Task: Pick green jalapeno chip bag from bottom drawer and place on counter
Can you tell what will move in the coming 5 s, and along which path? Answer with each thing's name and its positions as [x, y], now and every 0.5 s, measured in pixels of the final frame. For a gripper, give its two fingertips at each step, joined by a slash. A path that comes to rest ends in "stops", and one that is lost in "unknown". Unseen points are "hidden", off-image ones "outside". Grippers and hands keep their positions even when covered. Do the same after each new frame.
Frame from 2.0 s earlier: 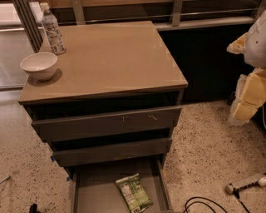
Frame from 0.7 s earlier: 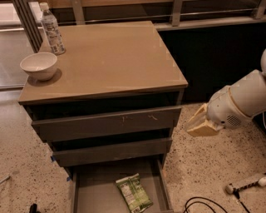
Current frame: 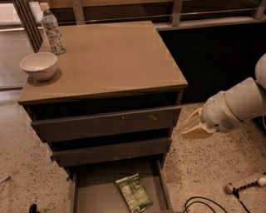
robot gripper: [182, 126]/[180, 133] [162, 143]/[162, 148] [143, 154]/[143, 158] [142, 159]/[142, 163] [141, 165]/[141, 169] [140, 171]/[140, 175] [139, 178]/[139, 181] [137, 185]/[137, 188] [136, 189]/[136, 193] [135, 193]/[136, 196] [135, 194]/[136, 198]

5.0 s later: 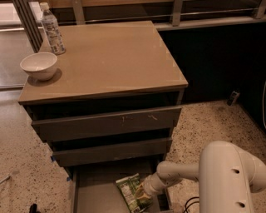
green jalapeno chip bag: [134, 194] [134, 194] [134, 194] [133, 194] [133, 196] [133, 196] [133, 194] [131, 190] [130, 185] [131, 182] [128, 178]
robot gripper: [135, 194]/[136, 198] [134, 189]/[135, 202] [133, 185]/[134, 207] [130, 189]/[133, 206] [129, 193]/[130, 203] [129, 195]/[130, 201] [128, 194]/[130, 199] [127, 190]/[128, 195] [125, 185]/[126, 190] [126, 182]/[127, 187] [122, 178]/[123, 183]

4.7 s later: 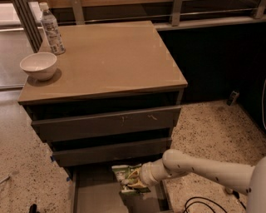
green jalapeno chip bag: [131, 180] [127, 177] [127, 170] [129, 161] [129, 151] [129, 139] [124, 113] [118, 90] [118, 81] [117, 70] [116, 62]
robot gripper: [126, 181]/[127, 186] [121, 177]/[122, 182] [121, 169]/[122, 175] [123, 160]/[124, 166] [123, 149]/[124, 155] [122, 136]/[123, 143] [117, 107]/[117, 114] [111, 83]/[111, 89] [110, 74]/[111, 80] [111, 63]/[111, 68] [110, 55]/[110, 60]

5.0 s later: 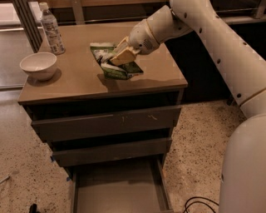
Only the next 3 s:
green jalapeno chip bag: [116, 62] [114, 62] [113, 63] [112, 63] [112, 63] [112, 64] [112, 67]
robot gripper: [110, 55]/[110, 60] [109, 56]/[109, 61] [108, 57]/[108, 62] [107, 57]/[107, 62] [107, 57]/[107, 62] [109, 54]/[108, 67] [115, 42]/[111, 78]

